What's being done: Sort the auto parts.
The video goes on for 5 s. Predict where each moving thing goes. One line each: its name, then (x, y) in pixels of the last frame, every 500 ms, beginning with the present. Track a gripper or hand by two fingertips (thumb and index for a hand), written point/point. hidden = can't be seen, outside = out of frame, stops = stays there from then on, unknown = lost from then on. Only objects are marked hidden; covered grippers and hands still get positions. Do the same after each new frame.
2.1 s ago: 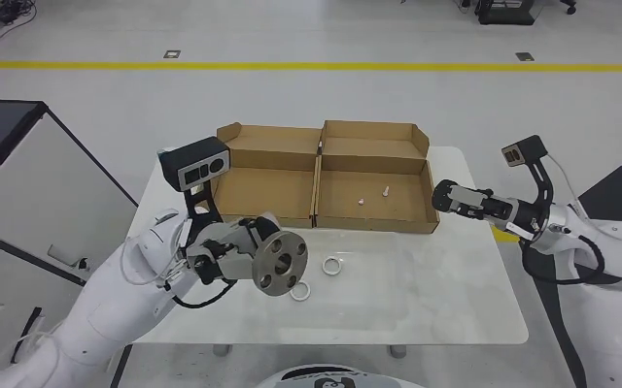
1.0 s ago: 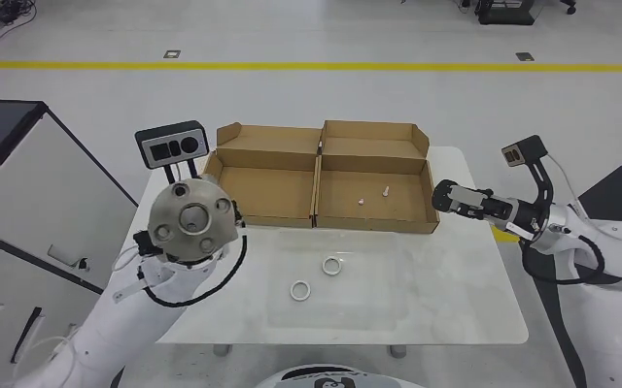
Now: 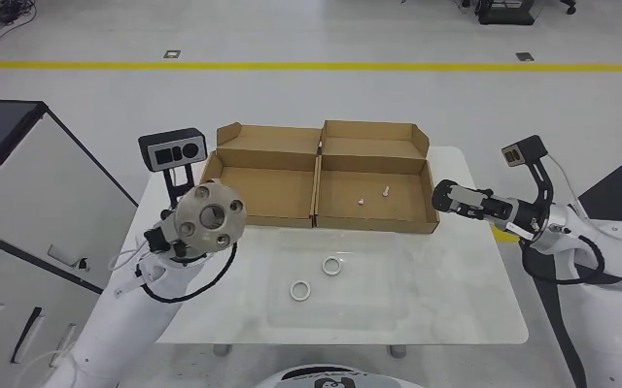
metal flange: (210, 217) (198, 209) (224, 210) (236, 207) (291, 191) (343, 183) (348, 162) (332, 142) hidden hidden hidden
robot's left gripper: (226, 206)/(199, 216) (216, 199)/(187, 207) (239, 201)/(214, 209) (239, 201)/(214, 209) (256, 187)/(234, 193) (343, 181)/(342, 183) (347, 157)/(351, 158) (321, 143)/(329, 144) (303, 169)/(311, 170) (289, 173)/(297, 175) (284, 177)/(291, 180)

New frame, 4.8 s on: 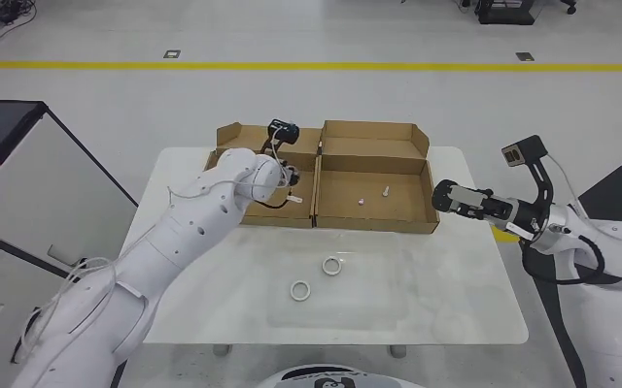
robot's left gripper: (285, 173)/(293, 176) (279, 185)/(287, 189) (277, 192)/(285, 196) (267, 183)/(300, 199) (269, 165)/(314, 195) (313, 192)/(342, 245) (331, 220)/(344, 283) (346, 247)/(349, 280) (341, 256)/(341, 281) (336, 252)/(337, 275) (333, 254)/(334, 274)

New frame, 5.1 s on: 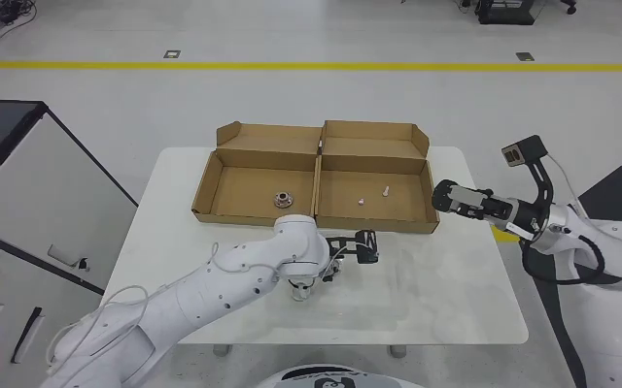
white ring: (331, 266) (330, 269) (329, 274) (328, 277) (328, 278) (328, 278) (327, 278) (327, 275) (335, 262) (342, 249) (346, 233)
robot's left gripper: (334, 255)/(335, 274) (332, 258)/(333, 280) (332, 258)/(332, 287) (326, 257)/(328, 284) (327, 263)/(328, 286) (327, 260)/(329, 282) (324, 262)/(326, 281) (321, 262)/(324, 280) (325, 267)/(325, 267) (342, 247)/(343, 248) (345, 223)/(345, 224)

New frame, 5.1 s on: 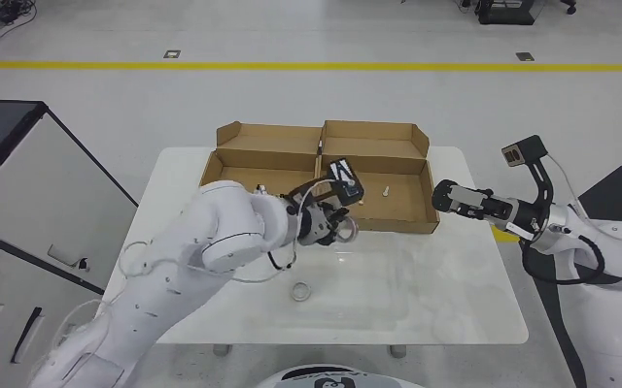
white ring: (345, 229) (345, 239) (336, 242) (305, 241) (273, 240) (241, 239) (236, 216) (168, 221) (157, 222) (168, 220) (180, 219)
robot's left gripper: (344, 221)/(344, 222) (347, 230)/(348, 231) (343, 234)/(343, 235) (315, 235)/(315, 236) (242, 237)/(240, 238) (263, 229)/(262, 230) (262, 206)/(261, 206) (186, 215)/(184, 216) (204, 202)/(202, 203) (237, 204)/(235, 204) (214, 209)/(213, 210)

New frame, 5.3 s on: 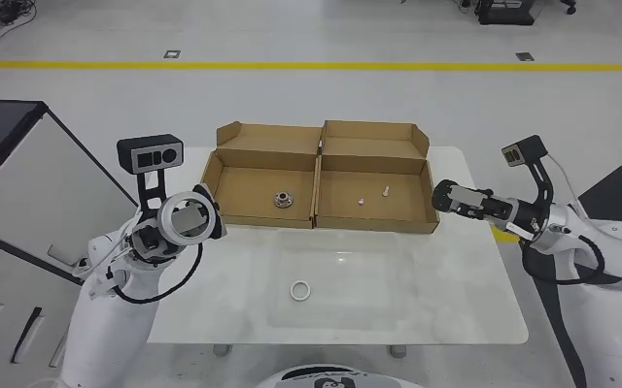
white ring: (187, 218) (230, 204) (303, 167) (312, 148) (300, 153) (286, 160) (272, 170) (257, 179) (258, 191) stops
robot's left gripper: (214, 209)/(213, 210) (241, 190)/(240, 190) (318, 161)/(318, 161) (311, 143)/(311, 144) (295, 149)/(295, 150) (281, 158)/(282, 159) (266, 168)/(267, 169) (251, 177)/(251, 178) (252, 189)/(252, 189) (250, 191)/(251, 192) (243, 184)/(265, 194)

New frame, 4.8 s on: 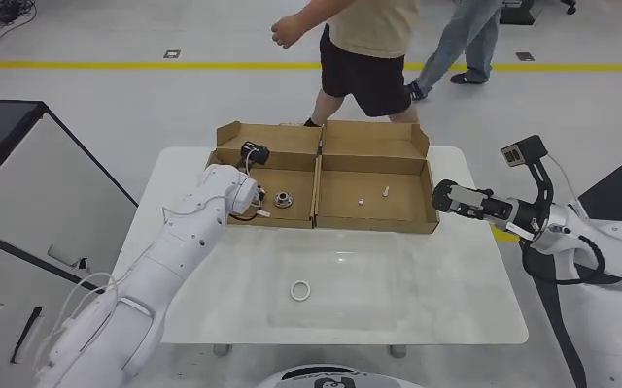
person's hand: (273, 29)/(275, 38) (251, 72)/(261, 78) (123, 22)/(133, 30) outside outside outside outside outside outside outside outside
robot's left gripper: (247, 189)/(259, 194) (241, 172)/(284, 191) (279, 181)/(323, 215) (297, 202)/(333, 249) (308, 217)/(337, 272) (310, 223)/(333, 281) (316, 231)/(335, 292) (318, 243)/(324, 307) (313, 247)/(314, 302) (306, 252)/(306, 302) (305, 259)/(306, 297)

